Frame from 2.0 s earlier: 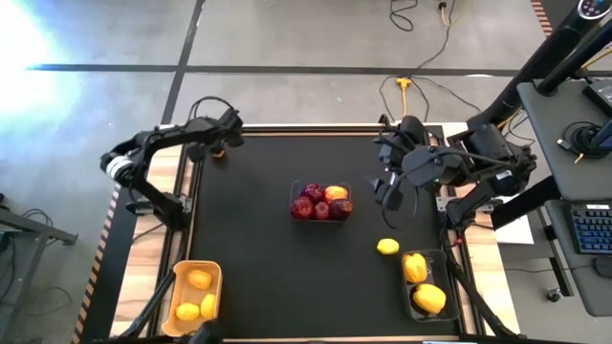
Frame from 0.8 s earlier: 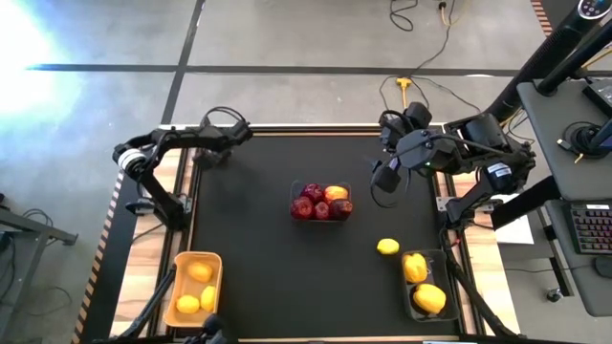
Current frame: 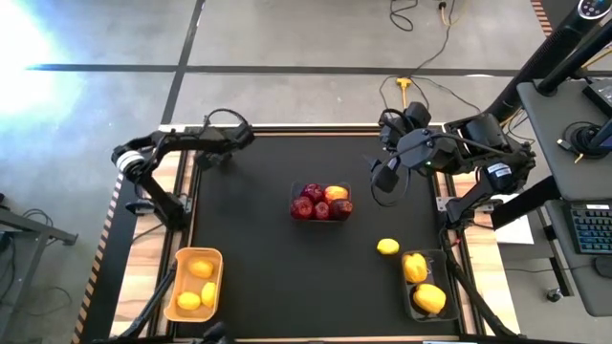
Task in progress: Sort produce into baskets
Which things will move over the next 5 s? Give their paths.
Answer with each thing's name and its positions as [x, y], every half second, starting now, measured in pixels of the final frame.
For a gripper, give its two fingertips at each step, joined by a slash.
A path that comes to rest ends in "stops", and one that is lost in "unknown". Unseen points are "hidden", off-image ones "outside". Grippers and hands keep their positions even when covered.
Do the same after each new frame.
bright yellow lemon: [387, 247] [387, 247] [387, 247] hidden hidden [387, 247] [361, 258] [336, 269] [310, 280] [291, 283] [296, 285]
left gripper: [228, 150]/[215, 160] [245, 164]/[239, 180] [207, 260]/[189, 269] [199, 279]/[181, 285] [198, 285]/[180, 289] [198, 282]/[179, 287] [199, 281]/[179, 286] [199, 279]/[179, 285] [200, 278]/[179, 284] [204, 281]/[179, 289] [245, 290]/[226, 310]
right gripper: [361, 155]/[373, 164] [372, 146]/[379, 161] [364, 193]/[364, 212] [350, 244]/[354, 268] [363, 245]/[374, 264] [379, 240]/[387, 258] [354, 250]/[363, 268] [329, 261]/[338, 278] [304, 271]/[314, 289] [288, 273]/[295, 292] [291, 271]/[297, 298]

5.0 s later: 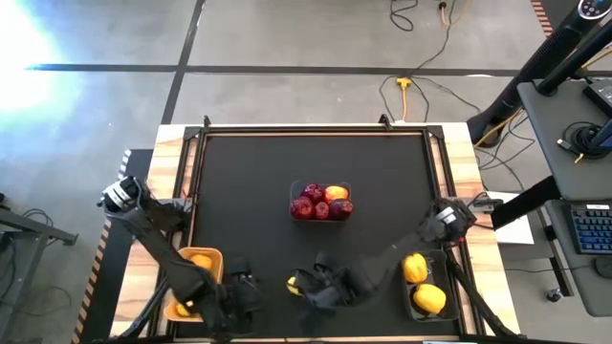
bright yellow lemon: [296, 285] [299, 287] [308, 298] [312, 301] hidden [292, 284] hidden hidden hidden hidden hidden
left gripper: [245, 290]/[226, 310] [294, 275]/[286, 300] [311, 284]/[300, 311] [316, 290]/[306, 312] [308, 286]/[300, 305] [284, 276]/[275, 293] [227, 278]/[212, 290] [215, 276]/[199, 287] [218, 274]/[197, 290] [229, 240]/[214, 257] [242, 197]/[236, 215]
right gripper: [291, 271]/[297, 298] [344, 293]/[361, 297] [350, 293]/[367, 297] [353, 291]/[369, 297] [349, 287]/[363, 295] [334, 274]/[346, 288] [324, 257]/[335, 273] [334, 265]/[343, 277] [338, 236]/[343, 251] [346, 210]/[350, 225] [355, 187]/[360, 202]

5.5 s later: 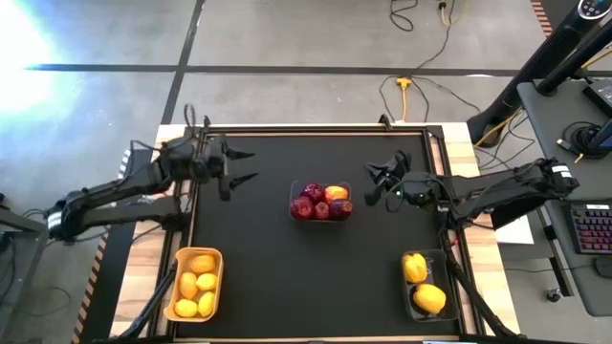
left gripper: [255, 155]/[258, 173] [240, 152]/[245, 168] [239, 169]/[241, 185] [239, 179]/[241, 196] [240, 181]/[243, 198] [242, 183]/[246, 201] [243, 185]/[247, 202] stops
right gripper: [363, 164]/[370, 180] [363, 172]/[371, 183] [371, 177]/[377, 184] [384, 182]/[388, 188] [384, 189]/[387, 193] [383, 195]/[385, 199] [384, 195]/[385, 198] [384, 194]/[385, 198] [384, 194]/[385, 198] [384, 194]/[385, 198] [388, 191]/[389, 194]

